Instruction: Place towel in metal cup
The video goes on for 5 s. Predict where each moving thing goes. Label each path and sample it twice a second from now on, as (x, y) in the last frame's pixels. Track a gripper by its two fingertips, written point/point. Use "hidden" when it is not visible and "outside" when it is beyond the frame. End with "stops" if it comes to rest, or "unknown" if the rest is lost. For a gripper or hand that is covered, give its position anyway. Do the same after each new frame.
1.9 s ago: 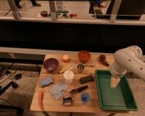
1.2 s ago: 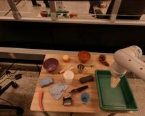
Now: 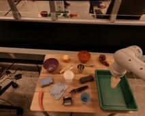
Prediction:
robot's right gripper: (113, 85)/(109, 69) (113, 85)/(109, 69) (108, 85)/(103, 68) (104, 85)/(99, 67) (104, 86)/(98, 68) (89, 89)/(83, 70) (76, 90)/(69, 72) (74, 90)/(67, 72) (72, 93)/(65, 75) (66, 92)/(59, 76) (65, 92)/(57, 77)

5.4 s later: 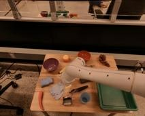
light blue towel: (58, 91) (58, 91) (58, 91) (58, 91) (58, 91) (58, 91) (58, 91) (58, 91) (57, 91) (57, 90) (58, 84)
robot's right gripper: (65, 92)/(57, 77) (58, 93)/(51, 79) (57, 94)/(48, 80) (59, 96)/(52, 83) (60, 97)/(53, 84) (60, 97)/(53, 84) (59, 96)/(54, 87) (57, 92)/(56, 89) (57, 92)/(56, 90) (57, 91)/(56, 89) (59, 85)/(58, 83)

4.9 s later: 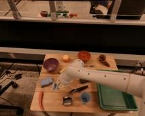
light blue towel: (58, 85) (61, 80) (67, 73) (71, 65) (71, 64) (71, 64) (73, 64) (77, 63) (80, 63) (80, 63) (78, 61)
robot's right gripper: (59, 86)/(57, 84) (63, 81)/(62, 78) (70, 74)/(69, 72) (73, 65)/(72, 62) (73, 64)/(72, 62) (73, 64)/(72, 62) (75, 64)/(75, 62) (82, 63)/(81, 61) (81, 63)/(81, 61) (81, 63)/(81, 61) (80, 61)/(79, 59)

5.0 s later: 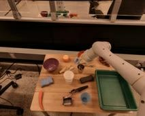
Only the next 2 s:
light blue towel: (78, 61) (77, 61) (77, 62) (76, 63) (76, 63)
robot's right gripper: (80, 61)/(79, 59) (80, 63)/(79, 60) (79, 63)/(78, 61) (78, 64)/(78, 62) (78, 64)/(78, 62)

